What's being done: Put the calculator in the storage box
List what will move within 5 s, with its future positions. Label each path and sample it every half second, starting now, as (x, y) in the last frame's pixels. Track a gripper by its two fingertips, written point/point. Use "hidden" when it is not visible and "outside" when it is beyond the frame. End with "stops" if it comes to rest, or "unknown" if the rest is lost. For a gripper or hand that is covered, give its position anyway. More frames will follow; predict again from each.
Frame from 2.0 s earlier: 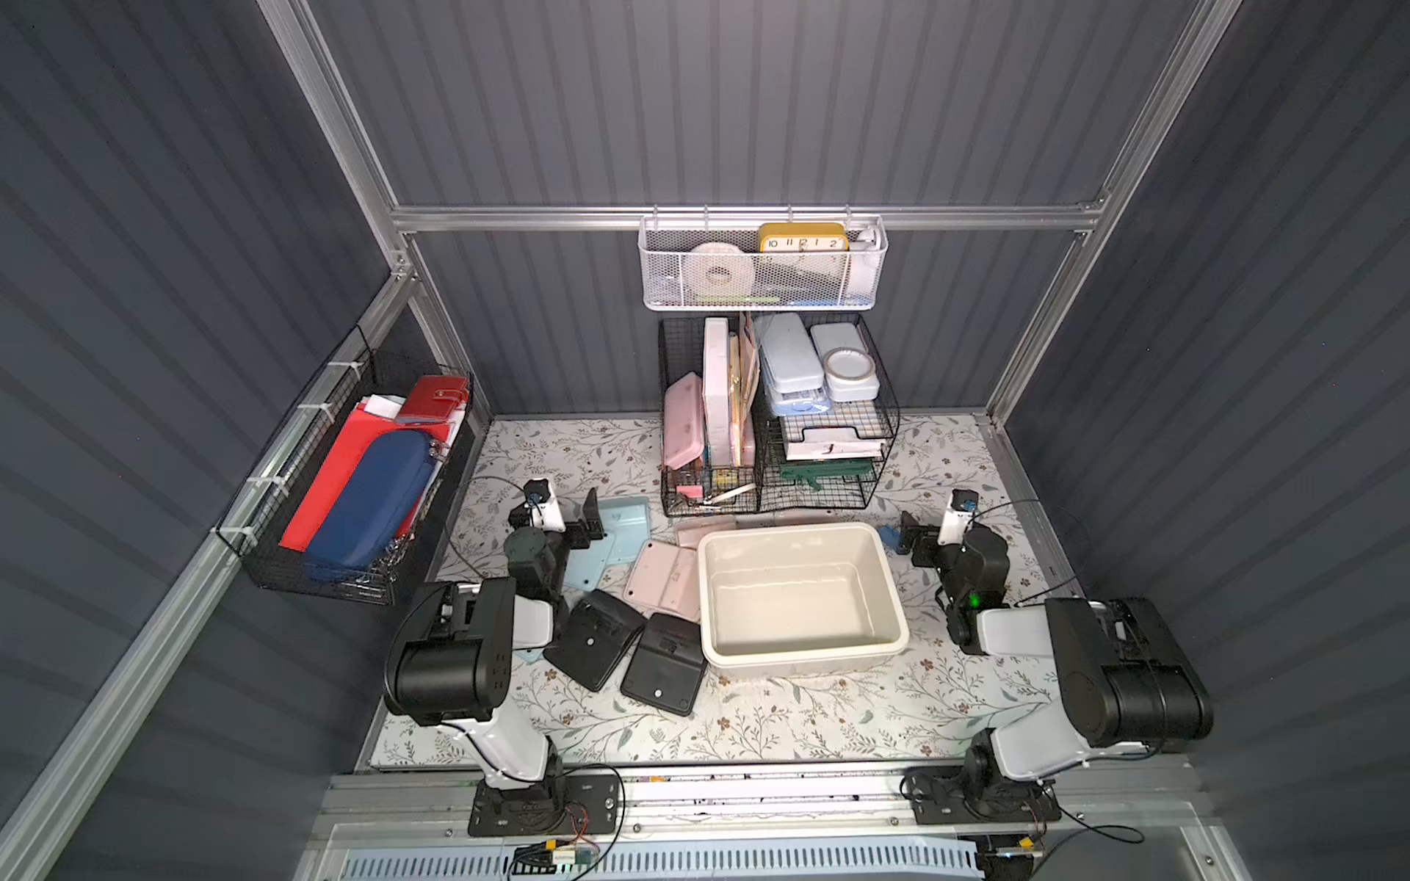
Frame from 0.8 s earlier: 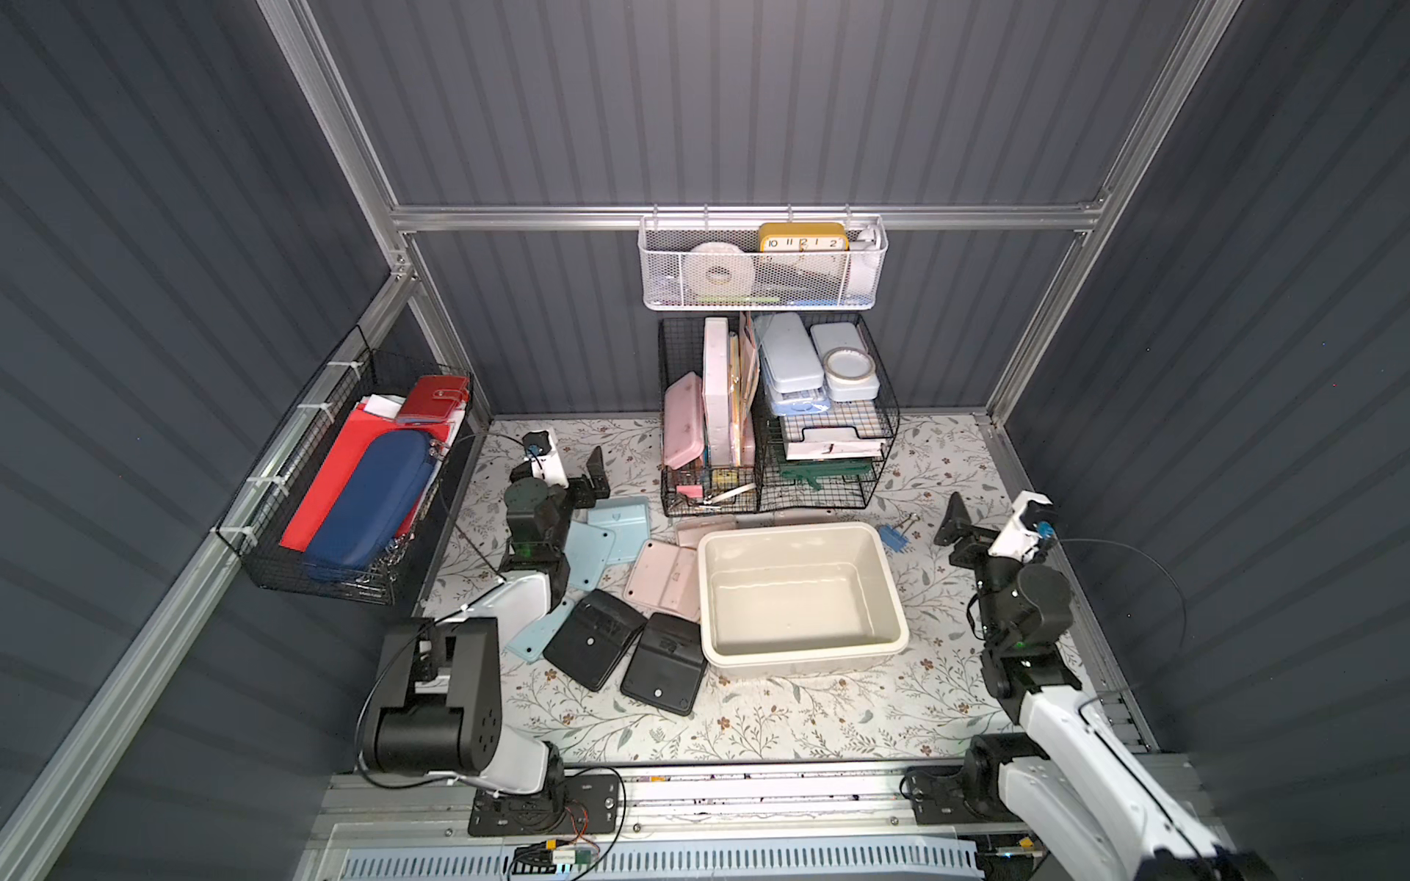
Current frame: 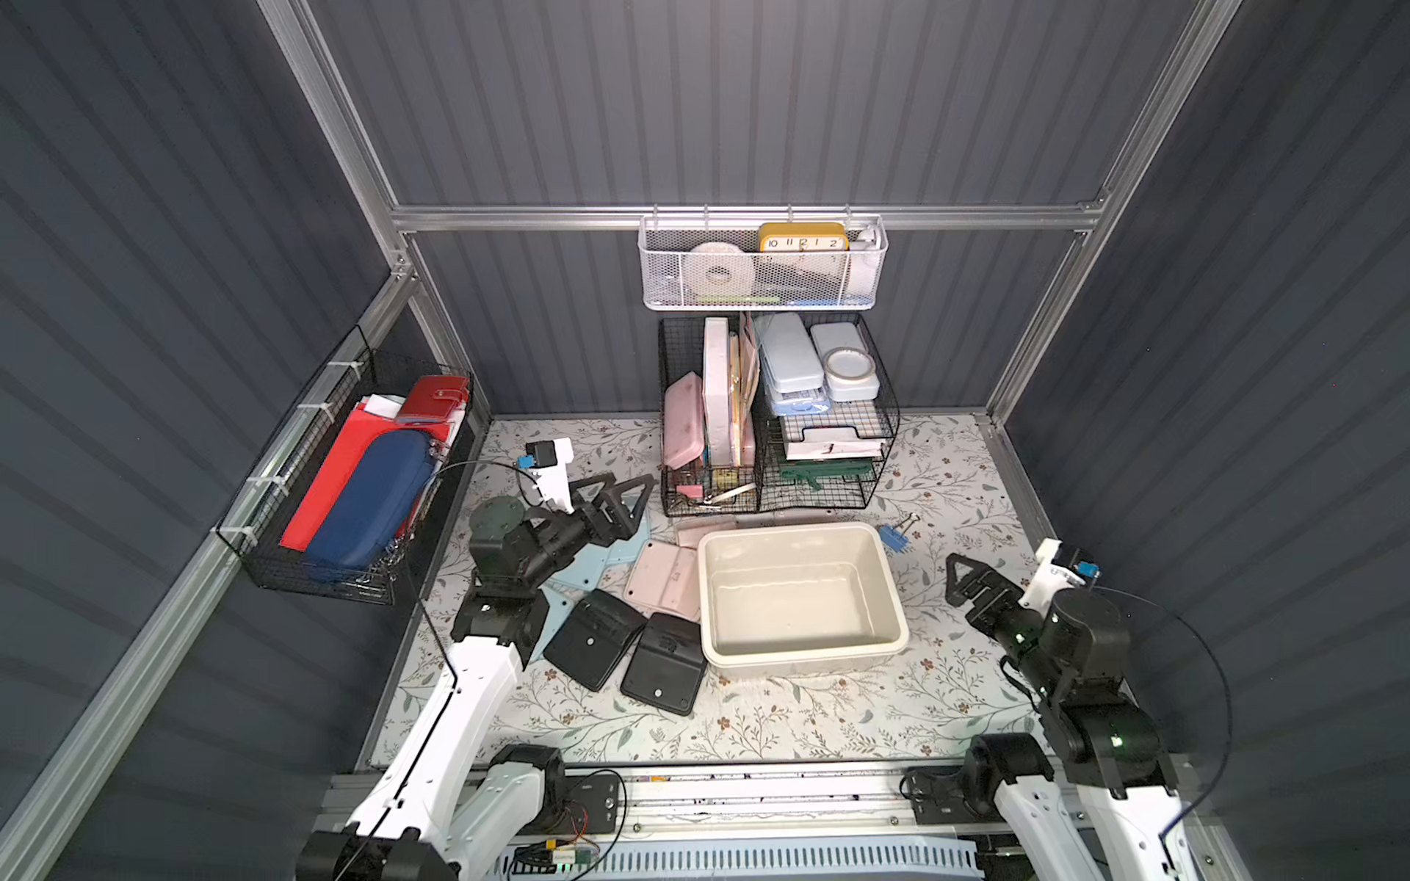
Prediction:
cream plastic storage box: (800, 597) (800, 597) (802, 597) (866, 590) (884, 588) stops
robot's left gripper: (613, 476)/(650, 480) (680, 527)/(706, 523) (731, 544)/(764, 540) (760, 529)/(796, 527) (710, 529)/(754, 523) (663, 600)/(707, 583) (642, 632)/(683, 605) (617, 626)/(654, 593) (601, 601)/(636, 570) (618, 618)/(652, 590) (632, 645)/(666, 617)
robot's right gripper: (949, 558)/(992, 586) (870, 597)/(908, 612) (879, 581)/(913, 591) (922, 544)/(956, 560) (931, 522)/(967, 541) (866, 528)/(913, 538) (754, 608)/(799, 589) (698, 681)/(743, 651) (678, 693)/(727, 669) (684, 685)/(722, 677) (671, 670)/(700, 670)

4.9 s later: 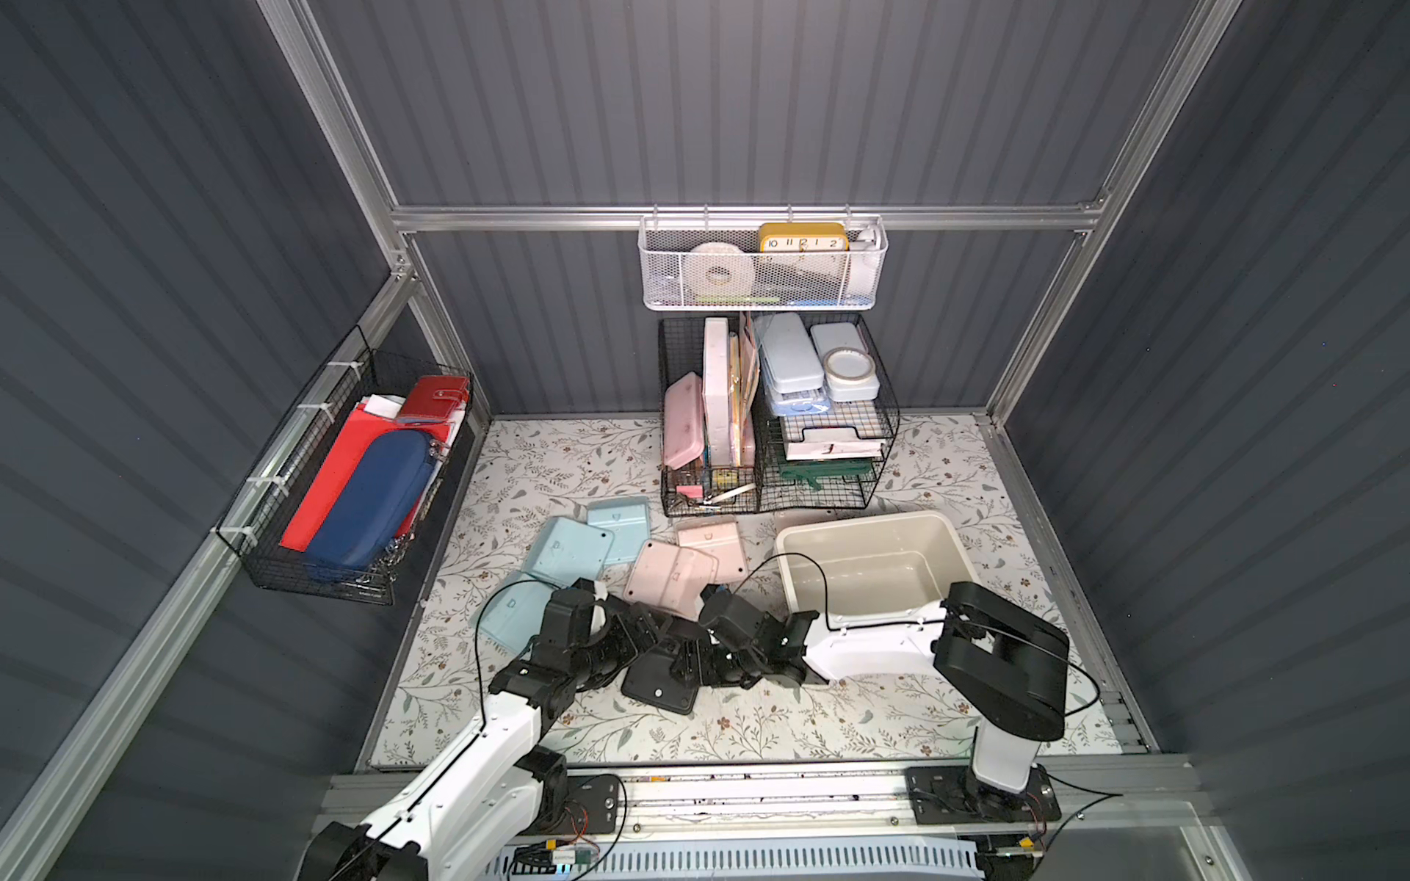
black calculator: (665, 665) (670, 654) (684, 626) (720, 571) (762, 519) (775, 523) (785, 522) (791, 513) (800, 516) (808, 519) (818, 519)
robot's left gripper: (632, 646)/(666, 618) (635, 645)/(668, 616) (621, 588)/(657, 565) (622, 546)/(662, 536) (700, 530)/(746, 540) (792, 569)/(858, 603) (764, 556)/(820, 591) (775, 543)/(811, 574) (753, 507)/(809, 555) (781, 491)/(826, 539) (787, 505)/(827, 555)
robot's right gripper: (672, 673)/(704, 672) (672, 662)/(689, 664) (682, 631)/(690, 633) (730, 552)/(737, 556) (769, 511)/(774, 517) (780, 511)/(785, 519) (793, 515)/(798, 524) (800, 507)/(804, 516) (809, 510)/(813, 520) (816, 514)/(821, 524) (820, 523)/(825, 534)

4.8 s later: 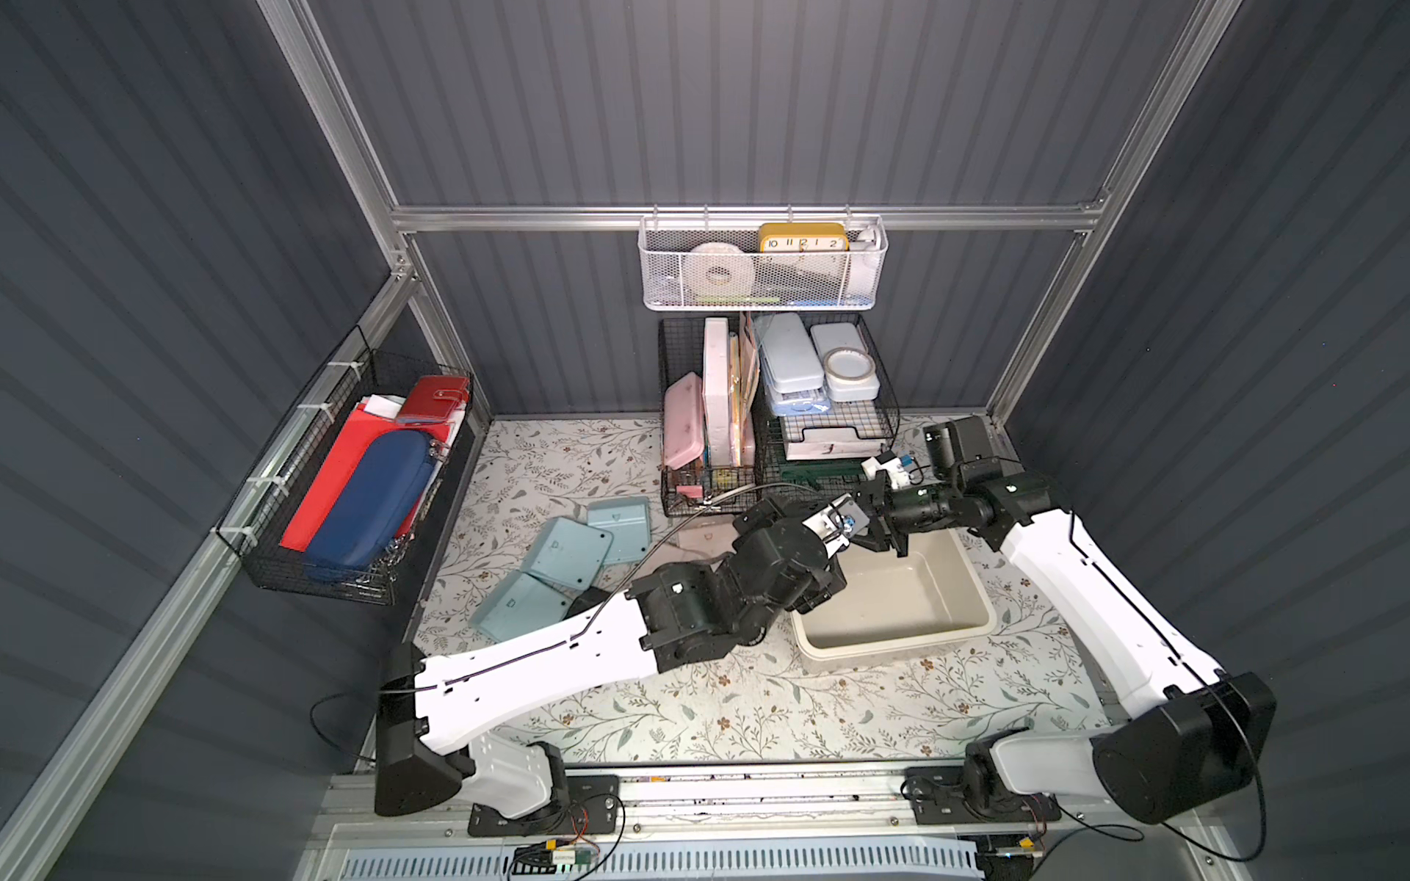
black calculator: (813, 520) (825, 518) (837, 515) (848, 513) (851, 497) (833, 498) (817, 513) (820, 534) (852, 557) (898, 578) (912, 595)
robot's left gripper: (785, 497)/(829, 548) (791, 518)/(817, 554) (799, 538)/(805, 547) (815, 531)/(821, 538) (823, 508)/(830, 514) (794, 505)/(798, 509) (797, 524)/(799, 527) (793, 520)/(805, 530) (758, 499)/(792, 507) (756, 518)/(806, 526) (762, 553)/(815, 562)
robot's right gripper: (820, 520)/(825, 530) (820, 525)/(825, 535) (821, 531)/(826, 543) (847, 498)/(862, 530) (893, 503)/(912, 525) (888, 509)/(897, 514) (865, 520)/(868, 520) (867, 521)/(868, 521) (896, 535)/(898, 536) (943, 554)/(948, 555) (929, 564)/(933, 564)

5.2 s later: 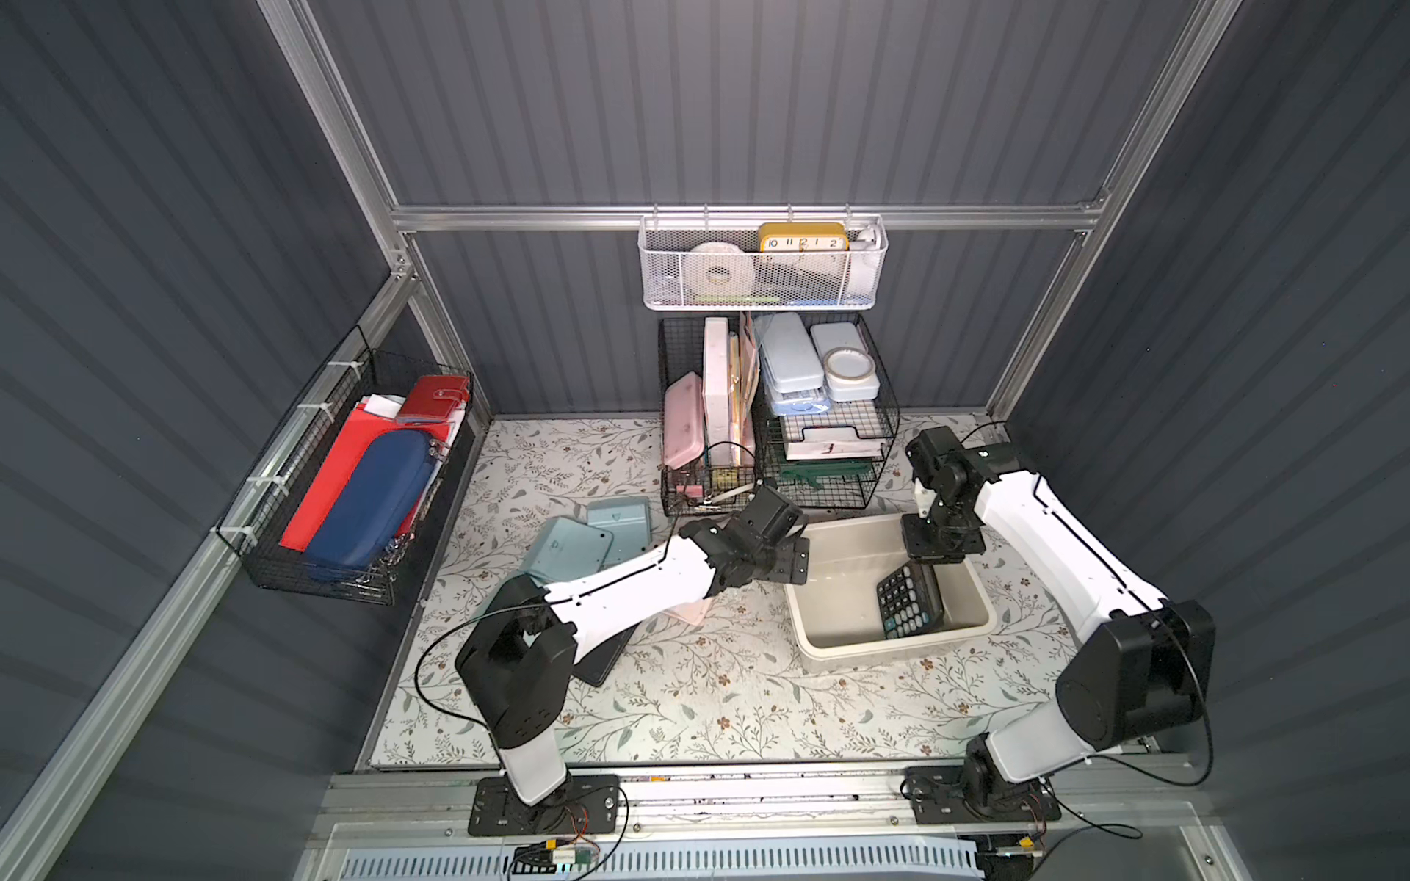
black calculator: (910, 597) (910, 592) (918, 590) (877, 606) (866, 610) stops
robot's left gripper: (748, 547)/(799, 553) (723, 526)/(773, 530) (720, 504)/(775, 506) (669, 501)/(723, 495) (589, 513)/(637, 487) (547, 547)/(586, 511) (556, 582)/(592, 546) (565, 606)/(599, 569) (577, 612)/(609, 578) stops
robot's right gripper: (924, 562)/(929, 562) (922, 551)/(927, 550) (932, 548)/(940, 547) (934, 533)/(952, 531) (858, 540)/(888, 537) (742, 600)/(770, 586) (664, 662)/(693, 647) (630, 671)/(660, 663) (616, 668)/(646, 667) (613, 653)/(637, 658) (617, 642)/(625, 644)

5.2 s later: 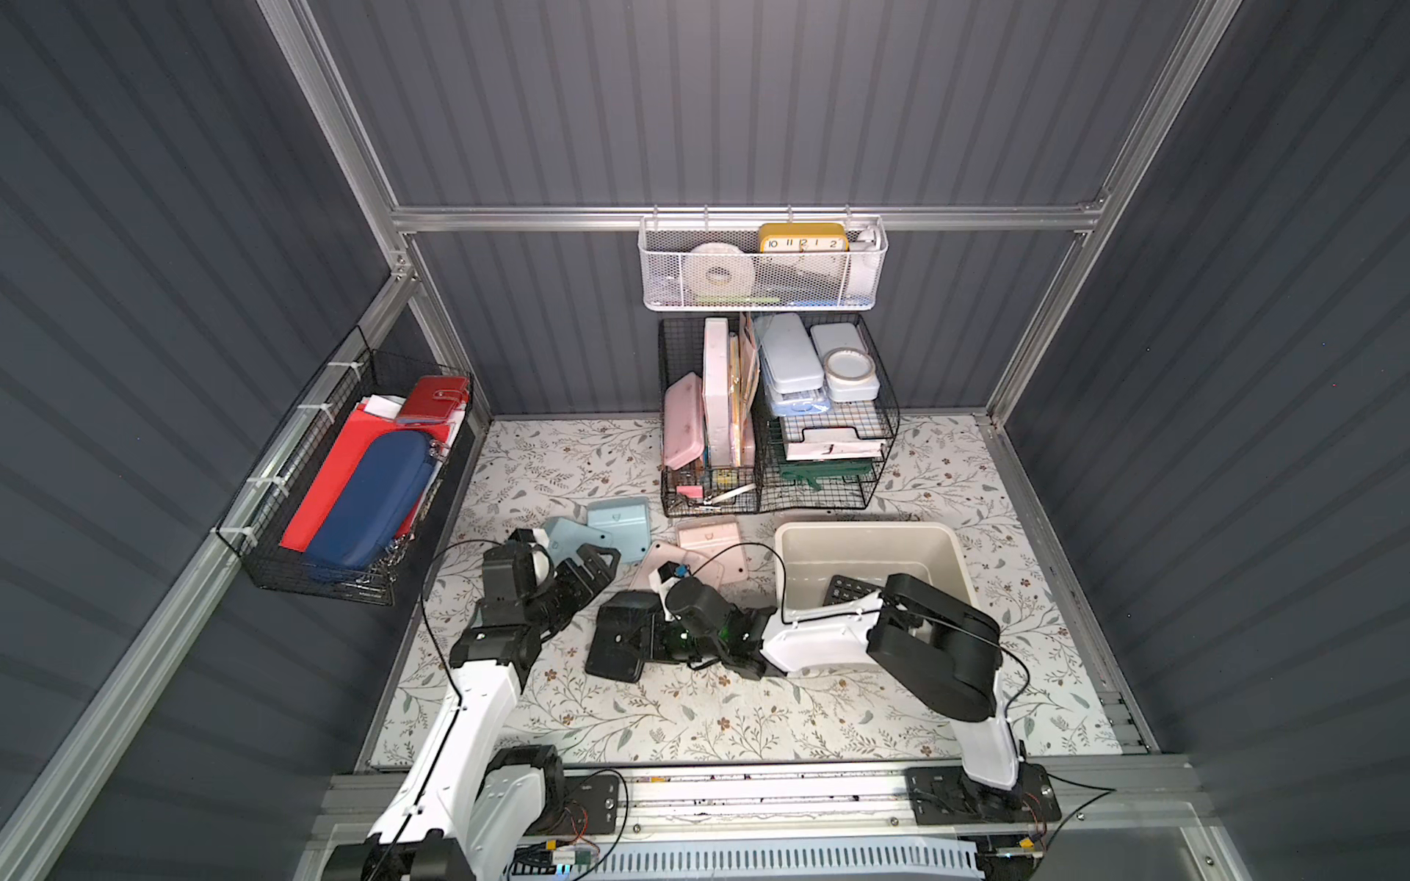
black calculator: (624, 634) (678, 592) (703, 572) (709, 565) (710, 554) (712, 532) (734, 514) (775, 515) (871, 561) (848, 600) (839, 606)
robot's left gripper: (581, 583)/(614, 551) (583, 517)/(618, 492) (633, 522)/(662, 501) (651, 521)/(677, 495) (673, 527)/(684, 516) (678, 518)/(682, 514) (665, 474)/(669, 472) (734, 491)/(738, 488) (836, 533)/(840, 530) (822, 577)/(827, 576) (809, 582)/(824, 577)
robot's right gripper: (623, 642)/(632, 643) (673, 601)/(683, 595) (714, 589)/(723, 578) (715, 577)/(721, 567) (709, 557)/(712, 548) (706, 563)/(718, 534) (754, 560)/(797, 519) (890, 512)/(954, 510) (912, 518)/(966, 533) stops

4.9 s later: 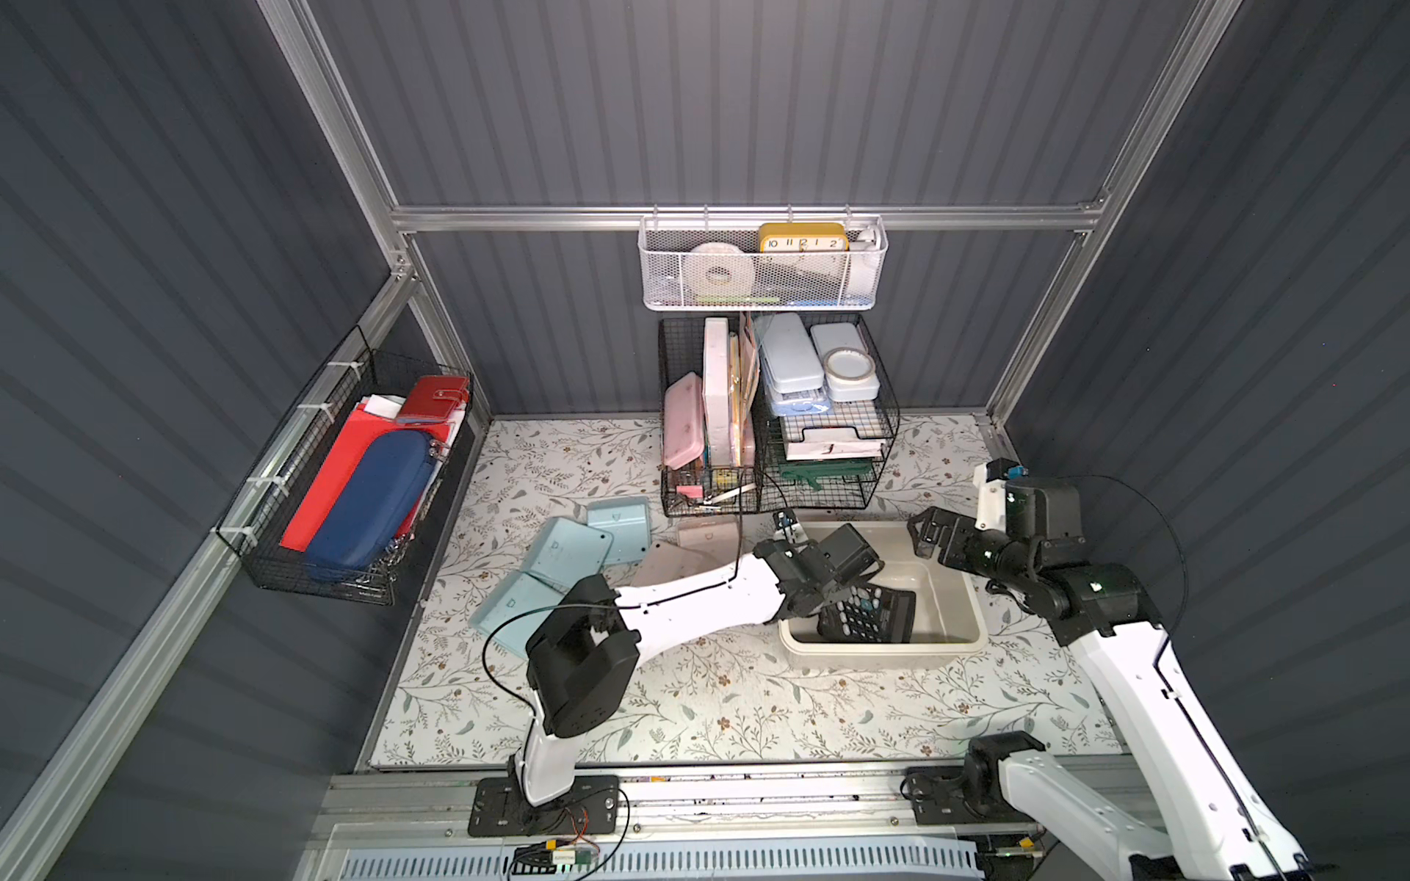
robot's left gripper: (813, 582)/(822, 578) (800, 573)/(841, 561) (719, 528)/(774, 505) (615, 521)/(663, 491) (641, 568)/(680, 538) (654, 598)/(685, 565) (654, 623)/(678, 585) (660, 620)/(682, 582) (664, 617)/(683, 583) (668, 613)/(682, 587) (668, 583)/(675, 571)
robot's right gripper: (911, 523)/(964, 539) (909, 524)/(962, 540) (896, 526)/(944, 542) (847, 539)/(888, 546) (790, 553)/(835, 546) (732, 539)/(777, 523) (689, 552)/(726, 535) (675, 561)/(707, 546) (679, 578)/(709, 564) stops

